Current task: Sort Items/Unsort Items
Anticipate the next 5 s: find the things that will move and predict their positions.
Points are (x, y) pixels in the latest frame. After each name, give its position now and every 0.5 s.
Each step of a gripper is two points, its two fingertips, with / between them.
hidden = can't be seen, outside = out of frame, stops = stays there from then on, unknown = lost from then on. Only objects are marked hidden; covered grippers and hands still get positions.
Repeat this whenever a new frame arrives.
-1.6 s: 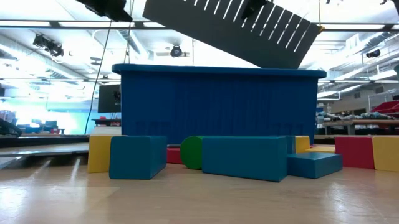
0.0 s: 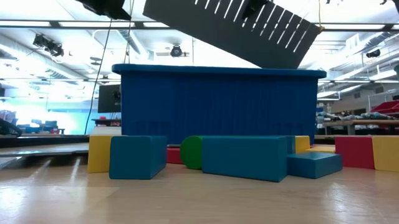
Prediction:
gray slotted divider: (230, 19) (228, 21) (222, 31) (219, 42) (219, 43) (219, 43) (218, 34) (214, 20) (215, 31) (216, 40) (216, 45)
robot's left gripper: (128, 18)/(132, 19) (127, 16)/(131, 18) (129, 4)/(132, 5) (131, 4)/(134, 4) (148, 5)/(150, 4) (174, 9)/(176, 7) (180, 3)/(180, 3) outside (172, 7)/(172, 7) (169, 21)/(169, 21) (169, 28)/(169, 28)
robot's right gripper: (243, 19)/(243, 19) (243, 20)/(243, 20) (240, 33)/(240, 33) (237, 45)/(237, 45) (237, 45)/(237, 45) (237, 45)/(237, 45) (235, 22)/(235, 22) outside (251, 3)/(251, 5) outside outside

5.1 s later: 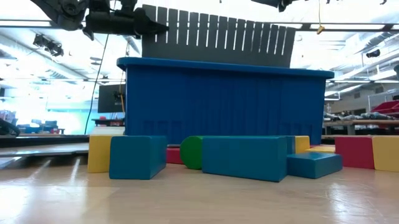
gray slotted divider: (216, 46) (216, 45) (215, 47) (214, 48) (213, 51) (212, 52) (211, 53) (210, 54) (206, 57) (209, 52) (211, 53)
robot's left gripper: (169, 28)/(169, 28) (167, 27)/(167, 27) (162, 32)/(162, 32) (163, 30)/(163, 30) (162, 37)/(162, 37) (162, 35)/(162, 35) (161, 35)/(161, 35) (160, 33)/(160, 33) (163, 38)/(163, 38) (163, 34)/(163, 34) (162, 34)/(162, 34)

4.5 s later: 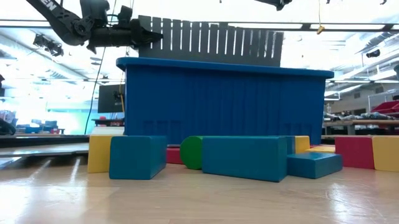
gray slotted divider: (209, 52) (211, 53) (212, 54) (212, 56) (211, 60) (211, 63) (211, 65) (211, 65) (211, 65) stops
robot's left gripper: (163, 34)/(163, 34) (162, 34)/(162, 34) (162, 36)/(162, 36) (163, 39)/(163, 39) (163, 43)/(163, 43) (162, 50)/(162, 49) (160, 48)/(162, 46) (152, 29)/(154, 27) (146, 2)/outside (159, 13)/(160, 13) (177, 27)/(177, 27)
robot's right gripper: outside outside outside outside outside (250, 0)/(250, 0) (250, 0)/(250, 0) (250, 1)/(250, 1) (240, 3)/(240, 3) (232, 33)/(232, 33) (232, 31)/(232, 31)

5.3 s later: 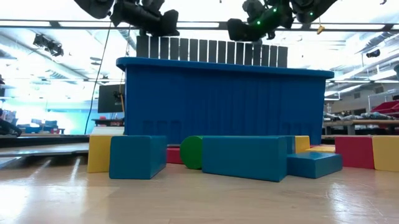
robot's left gripper: (179, 34)/(180, 34) (177, 46)/(177, 46) (175, 57)/(175, 57) (173, 64)/(173, 64) (174, 71)/(174, 71) (177, 76)/(177, 76) (177, 76)/(177, 76) (177, 76)/(177, 77) (177, 75)/(177, 75) (178, 63)/(178, 63) (184, 45)/(184, 45)
robot's right gripper: (235, 41)/(235, 41) (238, 53)/(238, 53) (240, 63)/(240, 63) (241, 67)/(241, 67) (242, 69)/(242, 69) (242, 71)/(242, 71) (244, 75)/(244, 75) (244, 82)/(244, 82) (240, 73)/(240, 73) (243, 60)/(243, 60) (237, 49)/(238, 49)

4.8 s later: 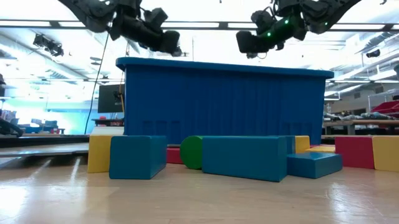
robot's left gripper: (179, 48)/(180, 49) (190, 41)/(190, 41) (181, 1)/(181, 0) outside outside (85, 77)/(74, 80) (67, 121)/(44, 139) (59, 137)/(36, 159) (65, 142)/(53, 165) (62, 134)/(61, 137) (68, 101)/(68, 101)
robot's right gripper: (242, 51)/(242, 51) (229, 39)/(229, 39) (228, 3)/(228, 3) outside outside outside outside outside outside outside (284, 15)/(282, 19)

